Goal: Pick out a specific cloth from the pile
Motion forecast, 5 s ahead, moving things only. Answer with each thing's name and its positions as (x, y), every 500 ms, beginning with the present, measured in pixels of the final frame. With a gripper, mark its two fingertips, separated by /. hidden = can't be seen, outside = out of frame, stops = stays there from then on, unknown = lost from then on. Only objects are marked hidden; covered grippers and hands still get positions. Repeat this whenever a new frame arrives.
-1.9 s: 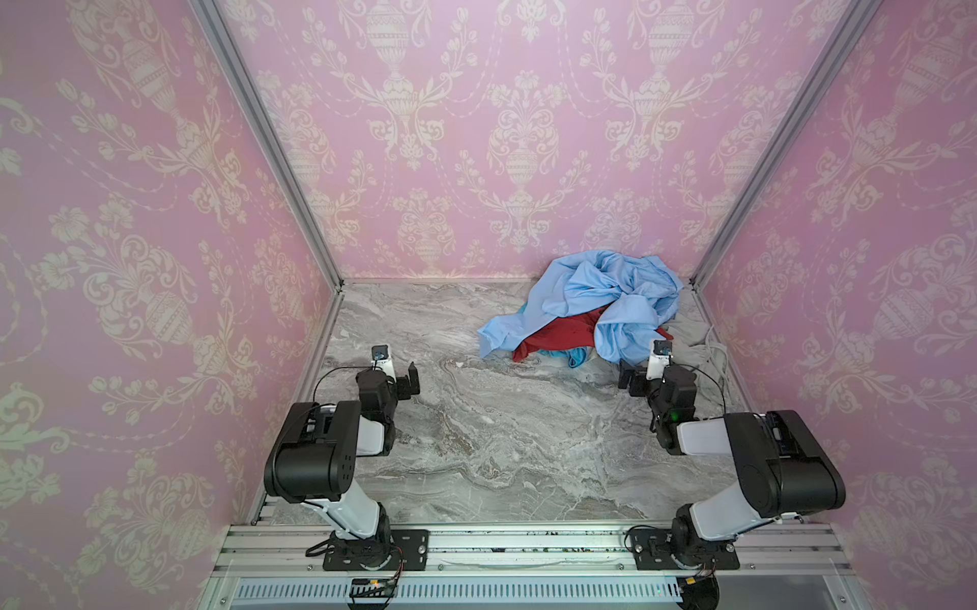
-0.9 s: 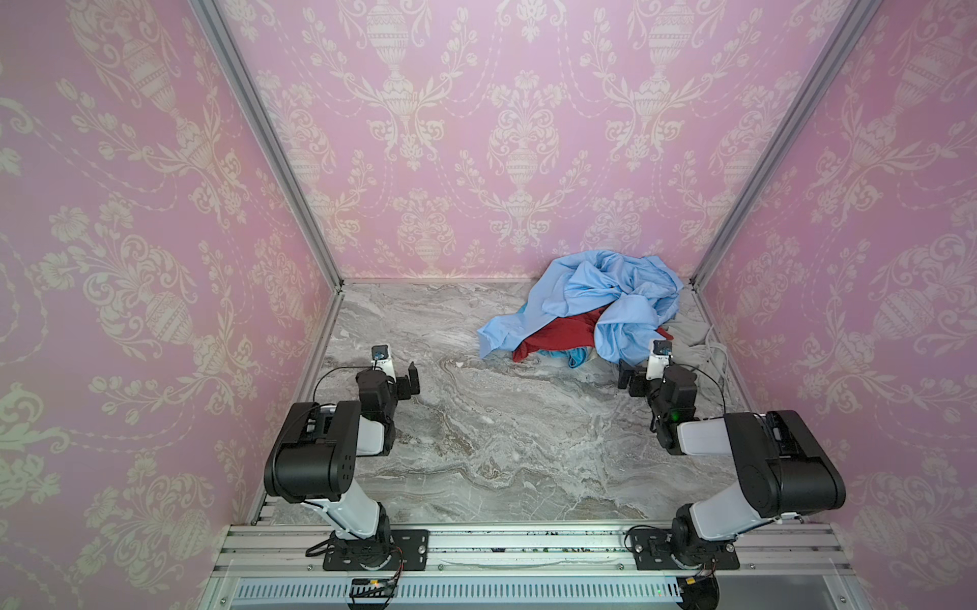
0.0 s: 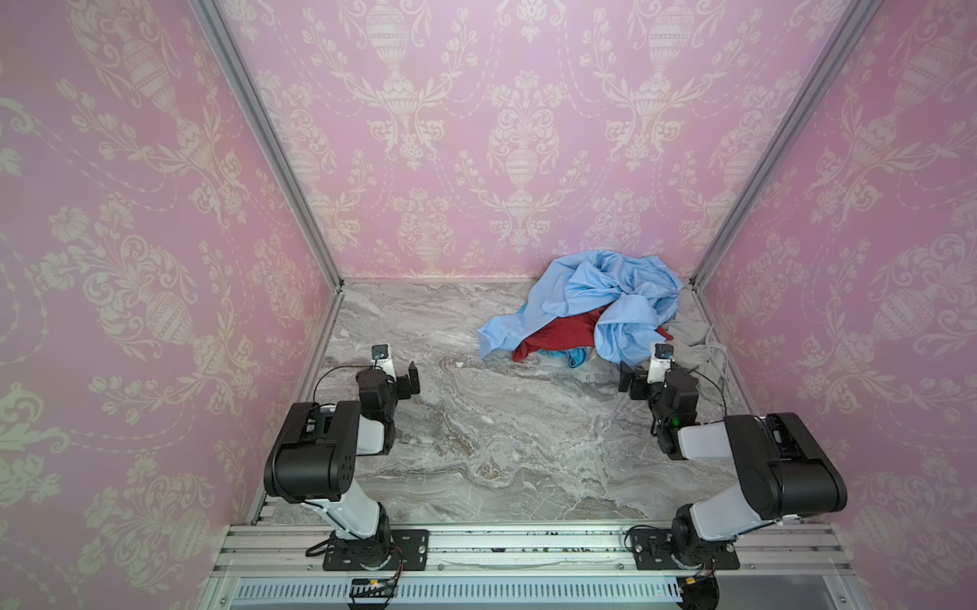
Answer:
teal cloth: (582, 339) (582, 339) (582, 339) (582, 339) (582, 339) (582, 339) (582, 339) (578, 339) (573, 336) (571, 314) (569, 297)
robot's left gripper: (376, 367)/(413, 365) (381, 351)/(419, 351) (430, 332)/(466, 340) (473, 348)/(505, 363) (501, 365)/(529, 385) (500, 370)/(527, 392) (499, 371)/(526, 394) (493, 366)/(521, 387) (493, 366)/(521, 387) (493, 367)/(521, 387) (497, 362)/(525, 380)
robot's right gripper: (622, 363)/(659, 363) (640, 352)/(680, 358) (651, 339)/(688, 352) (626, 361)/(658, 370) (594, 370)/(618, 374) (572, 369)/(591, 371) (568, 357)/(581, 358) (578, 352)/(578, 352) (583, 304)/(583, 304) (589, 256)/(589, 256) (592, 230)/(593, 230)

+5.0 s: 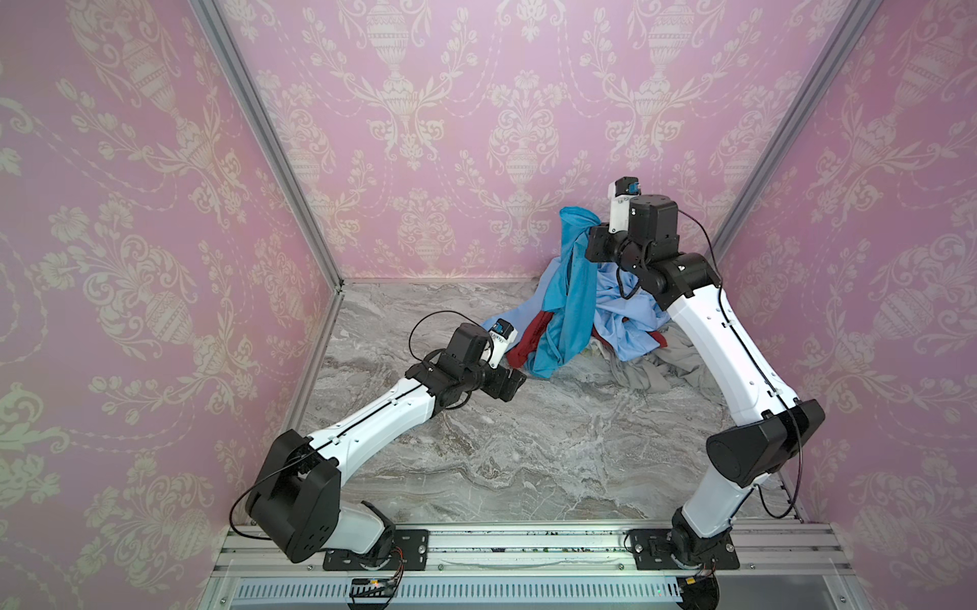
teal cloth: (569, 297) (565, 281) (566, 295) (573, 296) (565, 306) (560, 309) (550, 295) (502, 274) (422, 270) (388, 286) (396, 305)
robot's left gripper: (497, 362)/(525, 380) (529, 340)/(562, 358) (546, 305)/(579, 323) (574, 299)/(576, 300) (572, 283)/(573, 284) (573, 267)/(574, 268) (557, 237)/(559, 238) (498, 204)/(500, 204) (396, 202)/(399, 202) (368, 231)/(370, 230) (373, 265)/(375, 265)
robot's right gripper: (592, 230)/(593, 230) (587, 227)/(588, 227) (594, 240)/(595, 240) (605, 251)/(606, 251) (607, 284)/(607, 284) (591, 299)/(615, 304) (592, 299)/(623, 299) (577, 309)/(608, 300) (533, 342)/(562, 325) (516, 357)/(544, 340) (512, 352)/(541, 335)

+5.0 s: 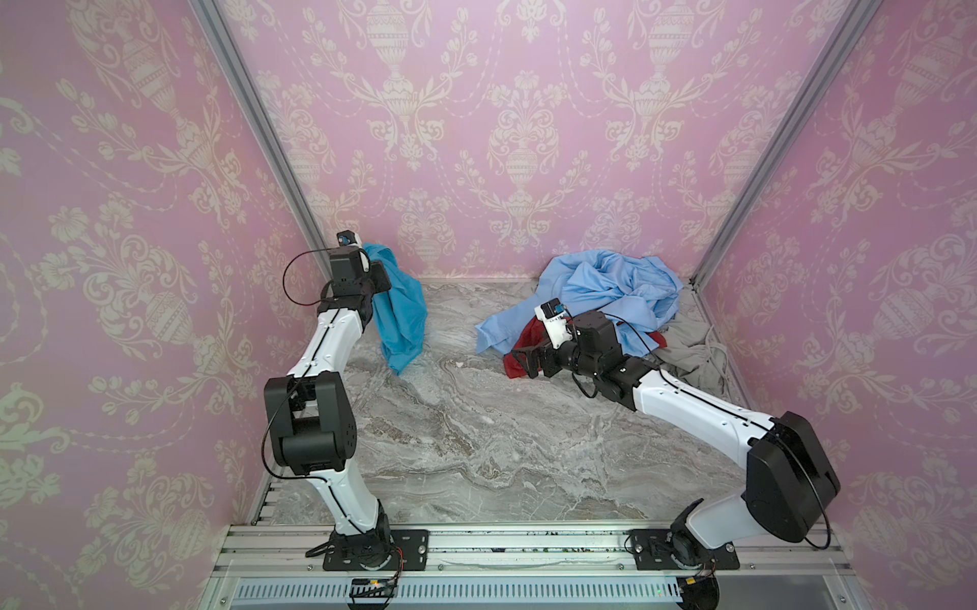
teal cloth: (397, 307) (416, 330) (434, 350) (445, 363) (454, 379) (438, 375) (411, 357) (395, 343) (390, 331) (386, 322) (382, 319)
robot's left gripper: (373, 268)/(374, 268) (382, 302)/(384, 301) (411, 326)/(413, 325) (430, 344)/(432, 344) (449, 366)/(450, 366) (427, 362)/(428, 362) (397, 341)/(398, 341) (378, 331)/(379, 331) (375, 318)/(376, 318) (366, 313)/(374, 310) (342, 300)/(377, 289)
robot's right gripper: (512, 352)/(541, 335) (513, 356)/(542, 340) (516, 361)/(544, 346) (519, 361)/(549, 346) (523, 365)/(552, 350) (527, 366)/(557, 351) (529, 365)/(559, 351) (528, 367)/(557, 354) (512, 355)/(540, 341) (498, 358)/(525, 340) (503, 351)/(531, 334)

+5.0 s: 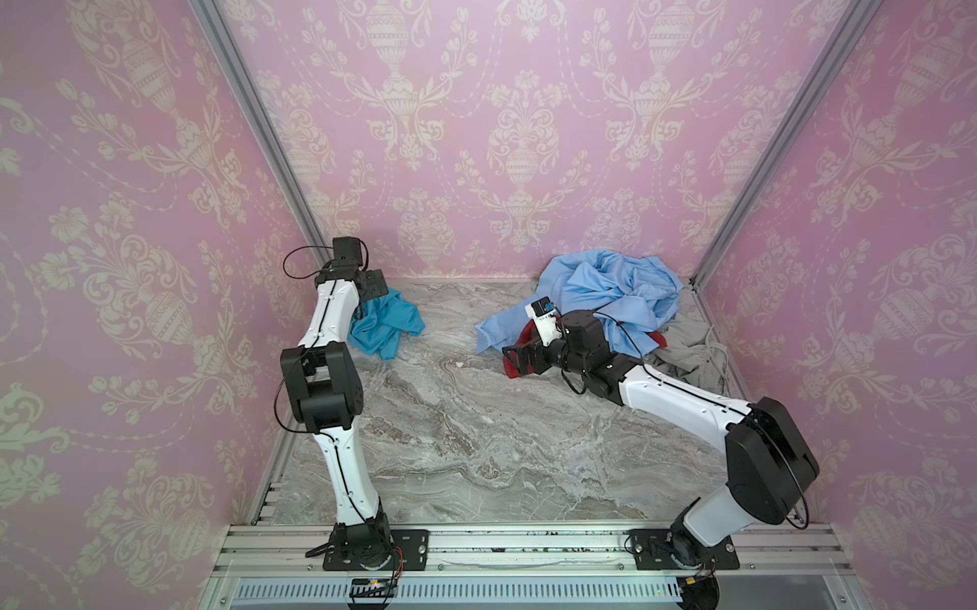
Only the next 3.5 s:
robot's left gripper: (341, 298)/(376, 287) (341, 299)/(378, 288) (363, 317)/(403, 310) (378, 339)/(417, 335) (380, 365)/(417, 362) stops
robot's right gripper: (503, 350)/(532, 333) (534, 327)/(568, 312) (592, 335)/(633, 325) (614, 345)/(656, 340) (620, 354)/(659, 353) stops

